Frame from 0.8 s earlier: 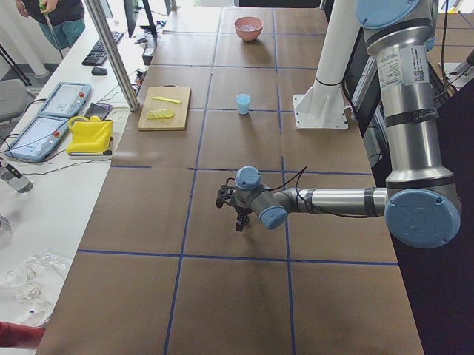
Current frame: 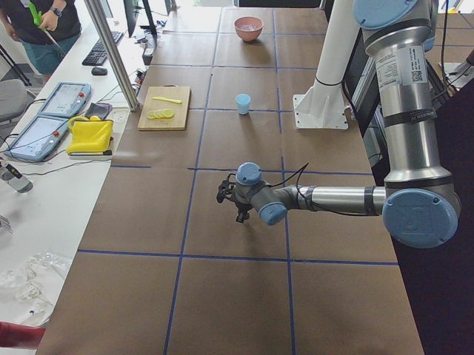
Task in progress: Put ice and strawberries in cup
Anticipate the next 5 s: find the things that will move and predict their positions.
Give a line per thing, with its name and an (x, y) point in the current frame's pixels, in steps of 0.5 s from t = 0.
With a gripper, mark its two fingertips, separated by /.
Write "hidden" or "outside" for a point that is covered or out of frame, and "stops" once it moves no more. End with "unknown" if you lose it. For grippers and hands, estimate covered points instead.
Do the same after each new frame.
robot's left gripper: (242, 220)/(244, 213) (234, 206)/(237, 200) (224, 173)/(226, 168) (216, 130)/(217, 126) (229, 101)/(228, 97) (238, 90)/(237, 87) (242, 97)/(241, 93) (243, 97)/(241, 90) (235, 109)/(237, 98) (211, 143)/(220, 129) (203, 197)/(213, 178)

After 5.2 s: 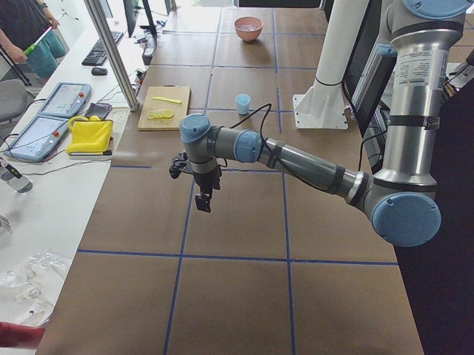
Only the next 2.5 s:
robot's left gripper: (208, 211)/(217, 191) (216, 244)/(224, 219) (218, 248)/(225, 222) (216, 247)/(224, 222) stops

